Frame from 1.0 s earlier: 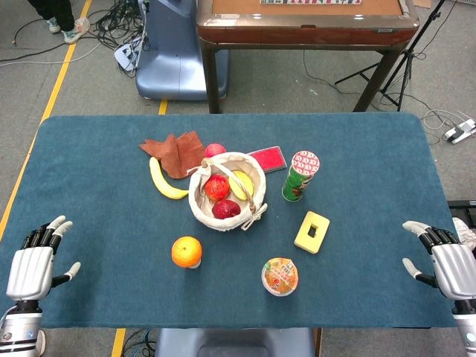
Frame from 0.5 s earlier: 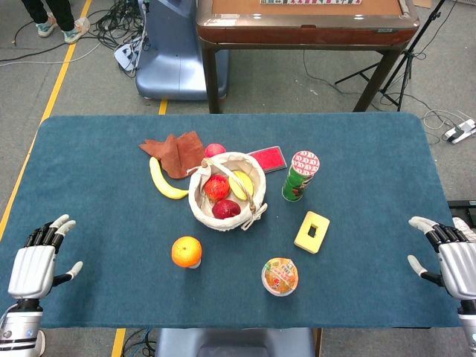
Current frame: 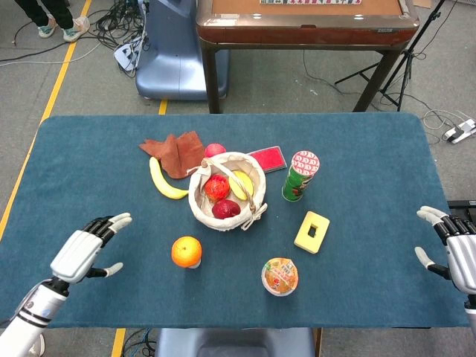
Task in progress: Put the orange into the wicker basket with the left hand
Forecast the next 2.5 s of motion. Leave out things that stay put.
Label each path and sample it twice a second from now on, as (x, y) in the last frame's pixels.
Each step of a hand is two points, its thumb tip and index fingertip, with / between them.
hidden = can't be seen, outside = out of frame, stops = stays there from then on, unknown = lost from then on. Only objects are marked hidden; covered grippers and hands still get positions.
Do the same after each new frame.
orange: (187, 252) (187, 252) (187, 247) (188, 222) (202, 200) (207, 199)
left hand: (121, 265)/(131, 219) (166, 274)/(190, 233) (182, 264)/(202, 234) (187, 239)/(199, 208) (200, 217)/(213, 182) (179, 213)/(187, 165)

